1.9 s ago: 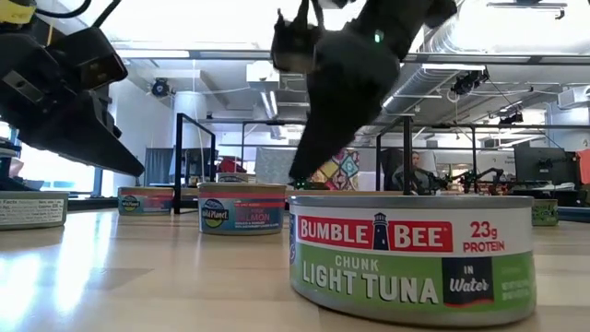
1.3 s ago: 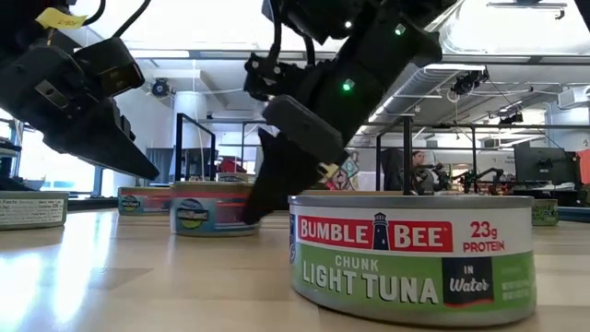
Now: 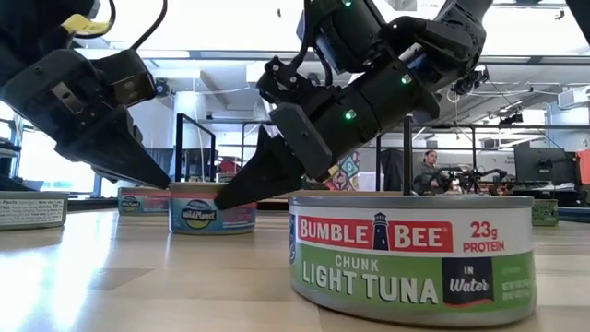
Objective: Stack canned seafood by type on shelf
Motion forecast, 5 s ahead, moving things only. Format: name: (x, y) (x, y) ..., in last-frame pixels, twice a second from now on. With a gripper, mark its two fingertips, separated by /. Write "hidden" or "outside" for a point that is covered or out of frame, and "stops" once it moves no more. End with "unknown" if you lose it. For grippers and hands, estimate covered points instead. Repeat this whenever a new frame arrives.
blue and pink salmon can: (213, 208) (212, 208) (212, 208) (206, 208) (202, 207) (205, 207) (233, 179) (278, 154) (295, 160) (297, 169) (297, 177)
robot's left gripper: (169, 195)/(169, 195) (172, 193)/(172, 193) (174, 191)/(174, 191) (149, 187)/(149, 187) (147, 194)/(147, 194) (172, 199)/(172, 199) (146, 221)/(146, 221) (166, 199)/(166, 199) (171, 194)/(171, 194) stops
robot's right gripper: (216, 206)/(236, 202) (218, 219)/(237, 212) (214, 212)/(231, 209) (222, 212)/(244, 210) (218, 212)/(239, 218) (196, 216)/(223, 214) (230, 193)/(255, 193) (268, 153)/(296, 156) (288, 160)/(311, 164) (291, 171)/(312, 175) (287, 180)/(307, 184)

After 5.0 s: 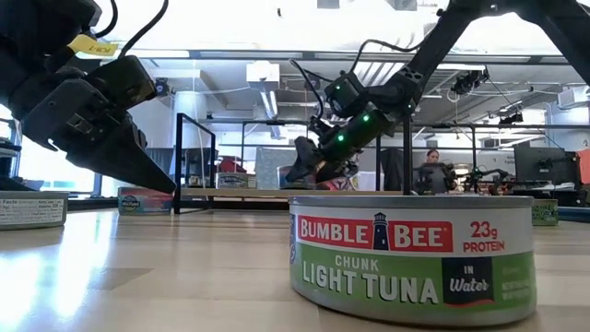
robot's right gripper: (287, 180)/(307, 184) (286, 182)/(306, 187) (286, 177)/(305, 182) (294, 188)/(310, 189) (300, 196)/(316, 196) (303, 190)/(316, 189) (314, 170)/(326, 172) (301, 165)/(310, 167) (282, 174)/(287, 175) (290, 176)/(292, 176) (293, 174)/(295, 175)

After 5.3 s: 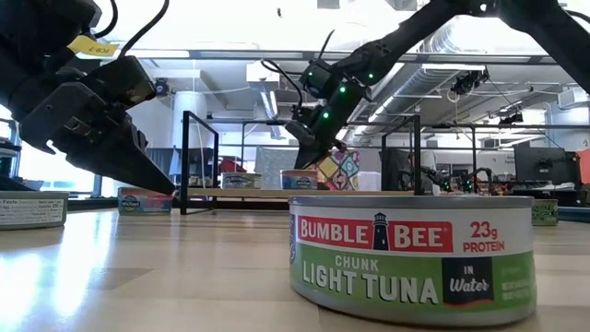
robot's left gripper: (173, 191)/(173, 191) (173, 191)/(173, 191) (173, 191)/(173, 191) (173, 192)/(173, 192) (174, 191)/(174, 191) (186, 172)/(186, 172) (202, 145)/(202, 145) (244, 166)/(244, 166) (278, 185)/(278, 185) (289, 203)/(289, 203) (284, 158)/(284, 158)
robot's right gripper: (299, 174)/(301, 174) (299, 175)/(301, 175) (300, 170)/(303, 171) (301, 145)/(305, 145) (329, 123)/(329, 122) (418, 131)/(416, 131) (429, 194)/(431, 193) (406, 209)/(408, 210) (385, 188)/(388, 190) (374, 227)/(377, 228) (370, 219)/(372, 221)

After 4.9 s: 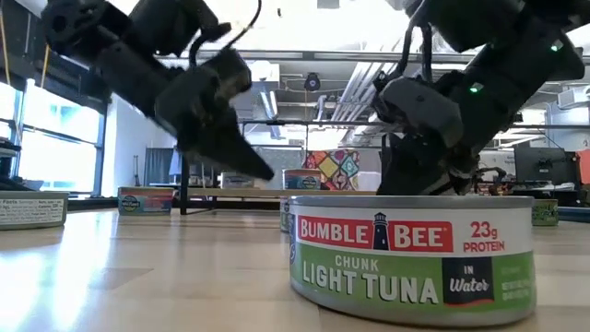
green and white tuna can: (320, 215) (316, 215) (316, 215) (316, 215) (321, 214) (326, 213) (328, 208) (328, 208) (326, 212) (327, 205) (327, 200)
robot's left gripper: (272, 176)/(272, 176) (320, 187)/(320, 187) (317, 187)/(317, 187) (312, 198)/(312, 198) (310, 214)/(310, 214) (312, 219)/(312, 219) stops
robot's right gripper: (371, 221)/(373, 222) (361, 211)/(364, 213) (364, 208)/(367, 209) (359, 203)/(361, 204) (356, 182)/(351, 181) (357, 186)/(347, 171) (356, 184)/(347, 168) (349, 189)/(339, 170) (347, 236)/(332, 204) (343, 217)/(326, 179) (340, 210)/(329, 176)

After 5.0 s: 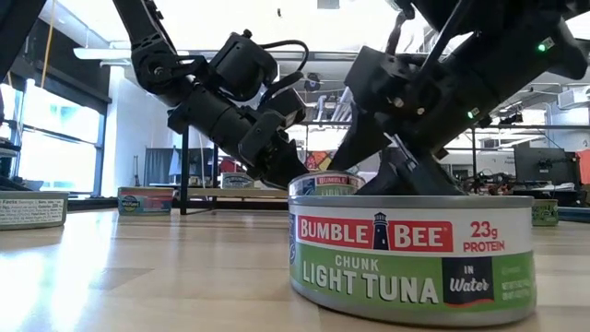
green and white tuna can: (327, 200) (322, 183) (336, 140) (344, 152) (353, 168) (353, 170) (352, 173) (355, 174) (361, 175) (362, 179) (362, 183)
robot's left gripper: (311, 221)/(311, 221) (308, 222)/(308, 222) (259, 149)/(259, 149) (222, 128)/(222, 128) (188, 115)/(188, 115) (169, 108)/(169, 108) (169, 108)/(169, 108) (169, 108)/(169, 108) (170, 108)/(170, 108) (170, 108)/(170, 108) (167, 112)/(167, 112)
robot's right gripper: (340, 210)/(329, 176) (331, 193)/(328, 178) (344, 131)/(345, 122) (345, 152)/(346, 142) (354, 167)/(355, 158) (355, 177)/(355, 168) (355, 185)/(355, 173) (360, 187)/(360, 176) (365, 187)/(365, 175) (365, 191)/(365, 176) (362, 191)/(362, 178)

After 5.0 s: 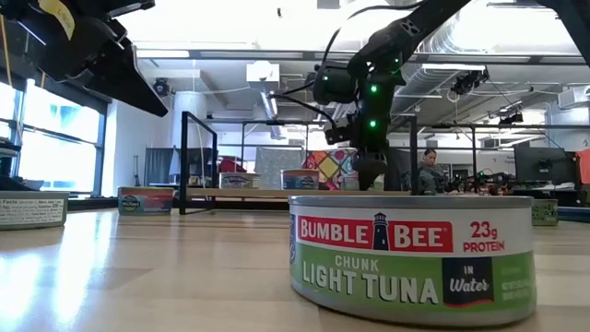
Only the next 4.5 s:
robot's left gripper: (167, 112)/(167, 112) (171, 110)/(171, 110) (179, 110)/(179, 110) (179, 110)/(179, 110) (179, 110)/(179, 110) (179, 110)/(179, 110) (179, 110)/(179, 110) (178, 112)/(178, 112) (172, 111)/(172, 111) (176, 114)/(176, 114)
robot's right gripper: (362, 191)/(363, 178) (354, 181)/(358, 173) (360, 180)/(360, 179) (351, 178)/(351, 178) (359, 179)/(359, 179) (361, 179)/(361, 178) (355, 178)/(358, 173) (337, 159)/(342, 156) (275, 125)/(282, 125) (281, 87)/(287, 94)

